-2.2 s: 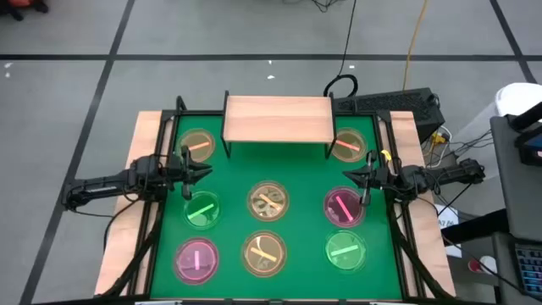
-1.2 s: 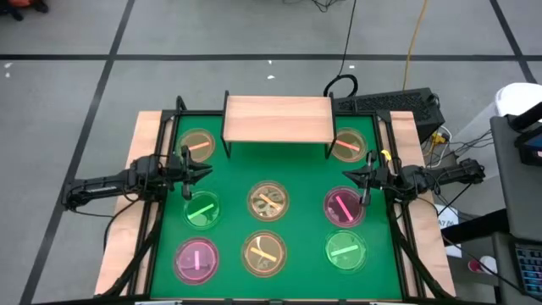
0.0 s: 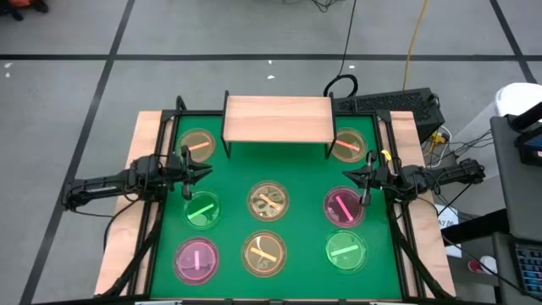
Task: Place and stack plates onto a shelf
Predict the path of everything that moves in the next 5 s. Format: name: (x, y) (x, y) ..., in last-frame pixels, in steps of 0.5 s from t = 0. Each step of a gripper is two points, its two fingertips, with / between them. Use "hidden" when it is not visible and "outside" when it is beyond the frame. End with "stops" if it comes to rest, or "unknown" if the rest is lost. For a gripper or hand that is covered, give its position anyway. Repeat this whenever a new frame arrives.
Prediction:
translucent orange plate: (348, 145) (348, 145) (348, 145) (348, 145) (348, 145) (348, 145) (348, 145) (350, 148) (355, 144) (348, 122) (322, 114)
robot's right gripper: (342, 174)/(342, 174) (350, 161)/(350, 161) (341, 168)/(341, 168) (330, 163)/(332, 159) (336, 163)/(340, 157) (341, 164)/(345, 158) (344, 162)/(348, 157) (345, 160)/(345, 160) (342, 155)/(342, 155) (343, 131)/(343, 131) (310, 126)/(310, 126)

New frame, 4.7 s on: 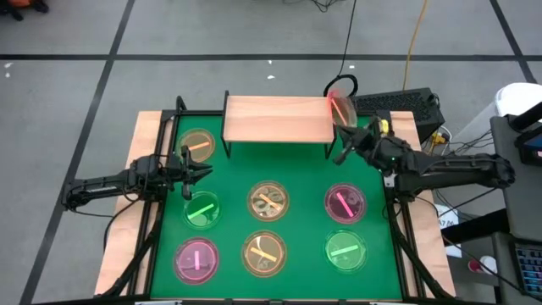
translucent orange plate: (342, 110) (309, 117) stops
robot's left gripper: (212, 167)/(212, 171) (212, 167)/(212, 171) (212, 167)/(212, 171) (212, 167)/(212, 171) (212, 167)/(212, 171) (212, 167)/(212, 171) (212, 167)/(212, 171) (210, 165)/(211, 169) (193, 151)/(194, 155) (206, 157)/(206, 161) (225, 165)/(225, 168)
robot's right gripper: (333, 123)/(333, 123) (300, 131)/(300, 131) (297, 132)/(297, 132) (299, 135)/(300, 133) (295, 138)/(298, 132) (298, 159)/(299, 152) (313, 167)/(314, 160) (322, 164)/(323, 156) (322, 162)/(324, 154) (320, 159)/(322, 152) (318, 158)/(320, 150)

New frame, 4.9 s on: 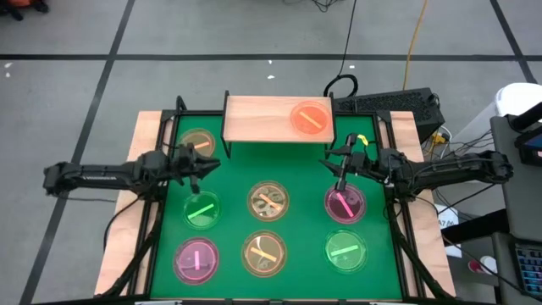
translucent pink plate: (196, 261) (196, 261) (196, 261) (196, 261) (196, 261) (195, 261) (195, 261) (202, 265) (229, 221) (256, 174) (277, 148)
robot's left gripper: (220, 161)/(221, 165) (230, 200)/(231, 204) (238, 221)/(239, 224) (202, 250)/(203, 253) (187, 243)/(188, 247) (184, 240)/(186, 244) (185, 241)/(187, 244) (190, 251)/(190, 252) (217, 212)/(217, 212) (237, 132)/(237, 132) (275, 101)/(275, 101)
robot's right gripper: (318, 158)/(320, 151) (318, 158)/(320, 150) (320, 156)/(321, 149) (320, 156)/(322, 148) (320, 156)/(321, 149) (319, 161)/(320, 153) (319, 165)/(320, 157) (319, 164)/(320, 157) (320, 164)/(321, 156) (325, 159)/(325, 152) (335, 167)/(334, 159)

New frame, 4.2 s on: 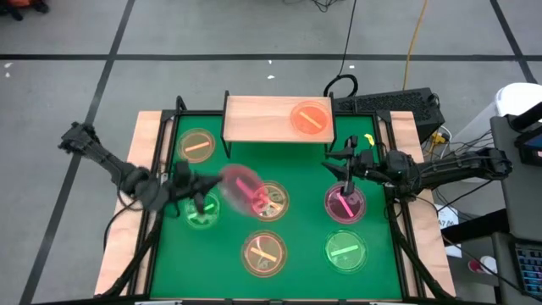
translucent pink plate: (243, 190) (264, 164) (286, 138) (307, 112) (308, 119) stops
robot's left gripper: (224, 176)/(224, 176) (255, 118)/(255, 118) (283, 102)/(284, 102) (289, 101)/(290, 102) (292, 101)/(295, 104) (266, 115)/(268, 120) (248, 150)/(249, 155) (246, 164)/(247, 169) stops
robot's right gripper: (322, 161)/(323, 154) (328, 157)/(328, 150) (337, 167)/(336, 159) (337, 163)/(337, 155) (336, 163)/(336, 154) (325, 166)/(326, 158) (312, 170)/(314, 162) (318, 198)/(318, 192) (325, 210)/(326, 204) (329, 211)/(330, 205) (325, 218)/(325, 211)

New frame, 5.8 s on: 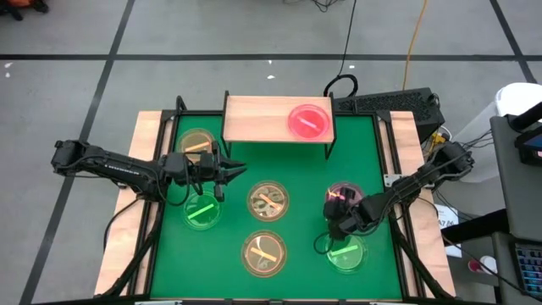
translucent pink plate: (346, 201) (338, 191) (328, 197) (318, 182) (313, 140) (313, 116) (312, 118) (309, 120) stops
robot's right gripper: (329, 215)/(330, 209) (334, 210)/(334, 210) (324, 212)/(324, 212) (318, 197)/(318, 197) (311, 154)/(311, 154) (303, 132)/(303, 132) (300, 134)/(300, 134) (299, 133)/(300, 132) (297, 138)/(300, 131) (293, 166)/(296, 156) (301, 207)/(301, 196)

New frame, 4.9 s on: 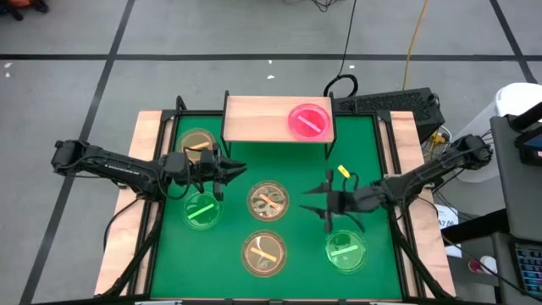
translucent orange plate: (196, 146) (196, 146) (196, 146) (196, 146) (196, 146) (195, 142) (191, 144) (194, 149) (202, 157) (220, 167) (233, 170)
robot's left gripper: (246, 164)/(247, 169) (246, 165)/(247, 169) (225, 166)/(227, 170) (213, 157)/(216, 159) (203, 160)/(206, 163) (198, 157)/(201, 160) (200, 160)/(200, 160) (204, 166)/(204, 167) (211, 173)/(212, 174) (219, 173)/(220, 174) (227, 174)/(227, 175)
robot's right gripper: (299, 204)/(300, 193) (302, 210)/(302, 199) (303, 213)/(303, 202) (303, 213)/(303, 202) (303, 213)/(303, 202) (303, 213)/(303, 202) (303, 213)/(303, 202) (303, 213)/(303, 202) (303, 213)/(303, 203) (303, 213)/(303, 203) (308, 211)/(308, 200)

